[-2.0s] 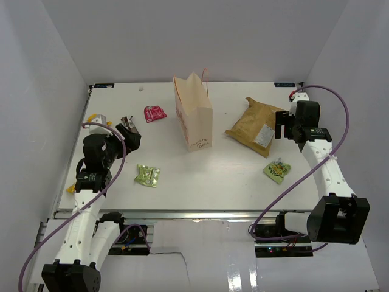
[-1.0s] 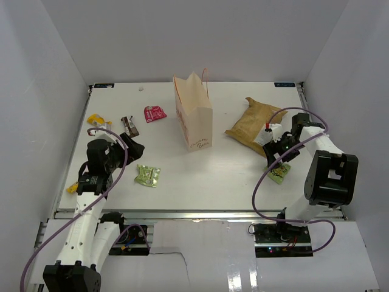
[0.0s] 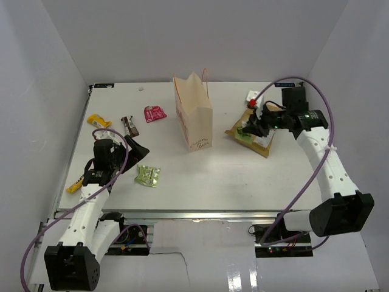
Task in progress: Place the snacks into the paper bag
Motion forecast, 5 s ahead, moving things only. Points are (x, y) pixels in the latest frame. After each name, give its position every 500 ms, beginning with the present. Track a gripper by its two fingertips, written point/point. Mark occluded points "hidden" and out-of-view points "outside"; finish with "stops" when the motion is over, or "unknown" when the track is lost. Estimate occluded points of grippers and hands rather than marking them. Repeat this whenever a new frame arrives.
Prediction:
green snack packet: (244, 133) (194, 83) hidden hidden hidden hidden hidden hidden hidden hidden hidden
green snack packet: (148, 176) (148, 176) (148, 176) (148, 176) (150, 173) (151, 159) (159, 84) (202, 75) hidden hidden hidden
robot's left gripper: (135, 160)/(148, 150) (138, 167)/(150, 155) (136, 172)/(148, 159) (133, 179)/(145, 165) (139, 175)/(145, 171) (141, 160)/(143, 158) (152, 77)/(154, 75) (191, 75)/(194, 75) (183, 82)/(195, 82) (176, 62)/(194, 60) (132, 100)/(143, 89)
robot's right gripper: (243, 130)/(244, 127) (193, 79)/(194, 76) (186, 91)/(193, 77) (195, 105)/(202, 86) (227, 130)/(236, 115) (239, 138)/(248, 125) (241, 147)/(250, 134) (243, 148)/(252, 136) (243, 149)/(253, 137) (244, 149)/(253, 137) (244, 153)/(254, 141)

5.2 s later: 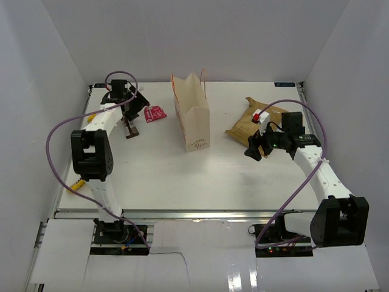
dark brown candy bar: (129, 127) (129, 127) (129, 127) (136, 121) (160, 76) (190, 80) (190, 100) hidden hidden hidden hidden
robot's left gripper: (137, 114)/(147, 104) (122, 119)/(134, 113) (124, 125)/(131, 122) (133, 120)/(135, 119) (163, 59)/(164, 58) (189, 71)/(191, 70) (185, 69)/(198, 67) (155, 75)/(176, 72) (132, 148)/(150, 139) (133, 153)/(149, 142) (133, 156)/(149, 144)
robot's right gripper: (245, 153)/(254, 142) (245, 155)/(254, 145) (244, 153)/(253, 143) (245, 151)/(254, 142) (245, 151)/(254, 141) (246, 149)/(256, 139) (247, 149)/(256, 139) (247, 130)/(260, 128) (231, 135)/(234, 120) (235, 134)/(231, 120) (234, 138)/(231, 128)

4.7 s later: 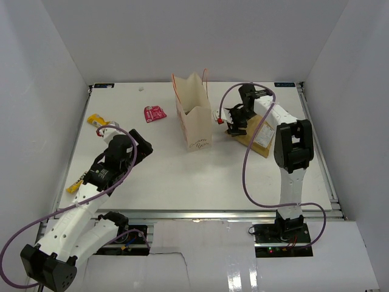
large tan snack pouch: (257, 126) (259, 126) (270, 124) (257, 102) (221, 44) (194, 48) (183, 60) (186, 75) (190, 82) (189, 92) (188, 100)
robot's left gripper: (133, 156)/(149, 144) (133, 156)/(150, 145) (134, 156)/(150, 144) (136, 154)/(152, 143) (137, 152)/(153, 141) (138, 152)/(154, 141) (138, 152)/(154, 141) (138, 153)/(154, 142) (138, 153)/(154, 142) (141, 151)/(156, 140) (139, 139)/(151, 127)
robot's right gripper: (232, 136)/(228, 123) (236, 135)/(235, 133) (246, 120)/(247, 119) (242, 78)/(242, 78) (210, 18)/(210, 18) (181, 18)/(181, 18) (173, 30)/(173, 30) (173, 58)/(173, 58) (178, 57)/(179, 55) (179, 57)/(181, 50) (232, 88)/(240, 78)

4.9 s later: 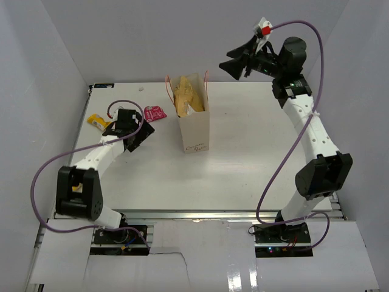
red snack packet: (155, 114) (155, 114) (153, 118) (152, 123) (152, 125) (163, 108) (186, 90) (195, 88) (195, 94) hidden hidden
robot's left gripper: (139, 144)/(152, 131) (143, 116)/(154, 105) (145, 113)/(156, 107) (147, 116)/(149, 116) (148, 125)/(149, 124) (153, 95)/(155, 95) (190, 54)/(191, 54) (197, 65)/(198, 66) (199, 74)/(200, 74) (197, 74)/(205, 78) (152, 77)/(165, 74)
robot's right gripper: (218, 65)/(226, 54) (238, 146)/(245, 137) (238, 145)/(245, 137) (238, 145)/(244, 137) (238, 145)/(244, 137) (238, 145)/(244, 136) (238, 145)/(245, 137) (239, 147)/(245, 138) stops

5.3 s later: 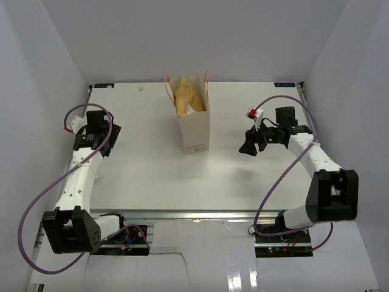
yellow M&M's packet: hidden hidden (80, 182) (88, 171) (113, 140) (158, 134) (160, 145) (161, 139) (180, 91) (192, 72) (197, 91)
robot's left gripper: (108, 146)/(116, 130) (95, 185)/(96, 168) (86, 184)/(84, 170) (88, 177)/(88, 175) (119, 140)/(120, 138) (163, 144)/(164, 145) (165, 154)/(166, 156) (164, 152)/(167, 157) (143, 131)/(158, 137) (134, 138)/(150, 134) (129, 137)/(145, 128)
robot's right gripper: (239, 150)/(245, 142) (239, 149)/(245, 141) (240, 149)/(246, 141) (240, 147)/(246, 139) (233, 141)/(235, 129) (192, 147)/(193, 136) (158, 136)/(164, 134) (154, 138)/(155, 137) (179, 69)/(179, 69) (191, 63)/(191, 63) (185, 70)/(199, 63)

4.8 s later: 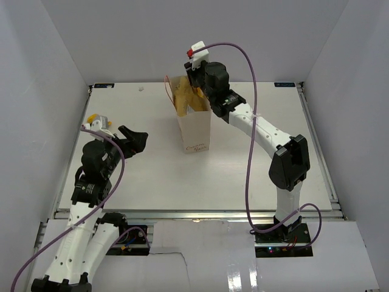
yellow packet with white label: (99, 122) (99, 122) (99, 122) (103, 126) (124, 131) (150, 136) (151, 141) (150, 143) (150, 144) (159, 121) (177, 107)
robot's left gripper: (130, 139)/(146, 133) (110, 139)/(119, 124) (95, 131)/(102, 117) (96, 126)/(100, 120) (124, 134)/(126, 132) (149, 136)/(152, 137) (149, 141)/(152, 142) (149, 145)/(151, 146) (149, 145)/(152, 147) (145, 141)/(155, 147) (139, 137)/(152, 142)
robot's right gripper: (189, 68)/(196, 64) (183, 76)/(198, 59) (225, 114)/(234, 98) (232, 116)/(241, 101) (219, 125)/(221, 108) (177, 148)/(182, 139) (150, 134)/(157, 130) (145, 136)/(150, 134) (147, 135)/(147, 135) (151, 125)/(151, 125) (188, 64)/(188, 64)

